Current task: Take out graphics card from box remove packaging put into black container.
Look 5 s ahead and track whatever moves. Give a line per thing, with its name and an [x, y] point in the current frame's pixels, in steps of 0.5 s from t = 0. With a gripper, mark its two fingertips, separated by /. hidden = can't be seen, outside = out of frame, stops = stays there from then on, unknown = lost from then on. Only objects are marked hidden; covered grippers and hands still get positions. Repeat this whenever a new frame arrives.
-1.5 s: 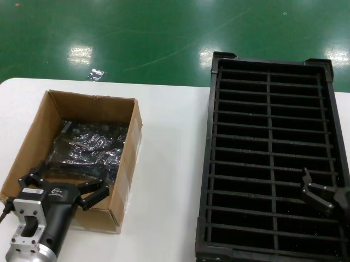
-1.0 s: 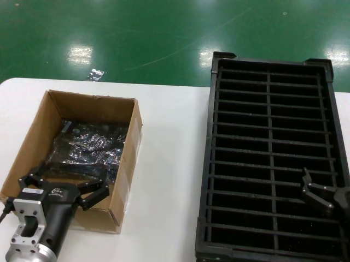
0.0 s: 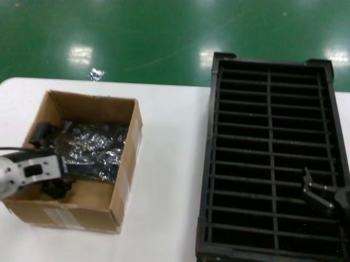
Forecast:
translucent anti-static bag: [87, 145] [88, 144] [89, 144] [90, 143] [90, 141] [88, 131] [94, 127] [108, 132] [117, 135] [121, 136] [124, 137]
graphics card: [86, 144] [87, 143] [88, 142] [89, 141] [89, 139] [87, 131] [92, 128] [104, 131] [112, 134] [116, 136] [119, 136]
robot's left gripper: [60, 127]/[73, 177] [80, 125]/[85, 169] [80, 123]/[84, 153] [76, 139]/[78, 156] [76, 143]/[76, 147] [66, 116]/[67, 119] [40, 82]/[41, 85] [48, 75]/[50, 79] [92, 107]/[94, 110] stops
robot's right gripper: [309, 168]/outside [309, 168]/outside [309, 168]/outside [309, 168]/outside [309, 168]/outside [309, 168]/outside [309, 168]/outside [309, 168]/outside [309, 168]/outside [289, 166]/[349, 161] [249, 164]/[301, 148]

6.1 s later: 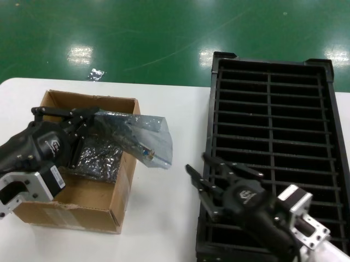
translucent anti-static bag: [126, 135] [127, 135] [126, 136] [123, 136] [119, 135] [115, 135] [112, 134] [111, 134] [109, 134] [109, 126] [112, 120]
graphics card: [121, 135] [121, 135] [121, 136] [120, 136] [118, 135] [116, 135] [114, 134] [113, 134] [112, 134] [120, 134] [136, 140]
robot's right gripper: [193, 166]/[209, 154] [171, 156]/[177, 151] [153, 148]/[155, 146] [142, 146]/[144, 144] [136, 153]/[141, 146] [123, 153]/[135, 139] [118, 159]/[149, 126] [117, 160]/[145, 132] [112, 153]/[128, 137] [123, 144]/[128, 139] [154, 152]/[159, 146]

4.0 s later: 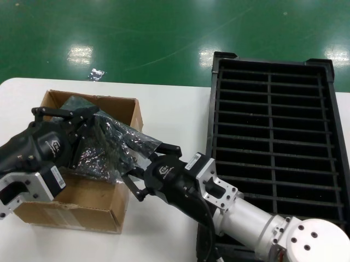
translucent anti-static bag: [109, 134] [109, 126] [112, 120] [125, 118] [130, 110] [130, 109] stops
graphics card: [112, 134] [120, 134] [136, 140] [191, 166] [244, 175] [235, 181] [239, 214] [241, 225] [243, 223] [249, 224] [254, 220]
robot's right gripper: [112, 153]/[128, 137] [123, 144]/[128, 139] [154, 152]/[159, 146] [228, 193]/[232, 186] [277, 198]/[281, 191] [262, 199]/[266, 192] [267, 227]/[269, 218] [272, 231]/[272, 223] [274, 223]/[274, 215] [273, 219]/[273, 211] [281, 217]/[279, 209]

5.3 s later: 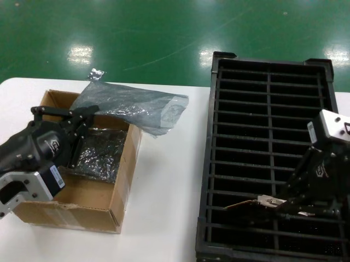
translucent anti-static bag: [131, 107] [131, 107] [131, 107] [131, 107] [131, 107] [131, 107] [131, 107] [131, 107] [140, 105] [160, 131] [173, 162]
graphics card: [256, 212] [261, 210] [256, 213] [253, 219] [242, 219] stops
robot's left gripper: [93, 107]/[94, 111] [93, 107]/[94, 111] [93, 107]/[94, 111] [93, 107]/[94, 111] [93, 107]/[94, 111] [93, 107]/[94, 111] [93, 107]/[94, 111] [93, 107]/[94, 111] [96, 107]/[98, 111] [123, 127]/[126, 129] [157, 188]/[160, 188]
robot's right gripper: [279, 206]/[278, 198] [283, 199]/[281, 191] [275, 204]/[273, 197] [265, 209]/[263, 198] [270, 213]/[264, 186] [272, 199]/[279, 156] [340, 143]/[335, 110] outside outside stops

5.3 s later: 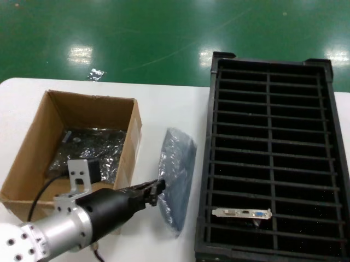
translucent anti-static bag: [177, 179] [172, 187] [168, 196] [165, 201] stops
robot's left gripper: [158, 181]/[162, 181] [144, 142]/[157, 144] [44, 67]/[84, 92] [53, 75]/[105, 104] [55, 87]/[114, 114] [54, 105]/[114, 125] [48, 129]/[108, 141] [43, 155]/[101, 159] stops
robot's right gripper: outside outside outside outside/[345, 120] [305, 142]/[326, 137] [288, 155]/[326, 150] [291, 163]/[341, 159] [304, 167]/outside stops

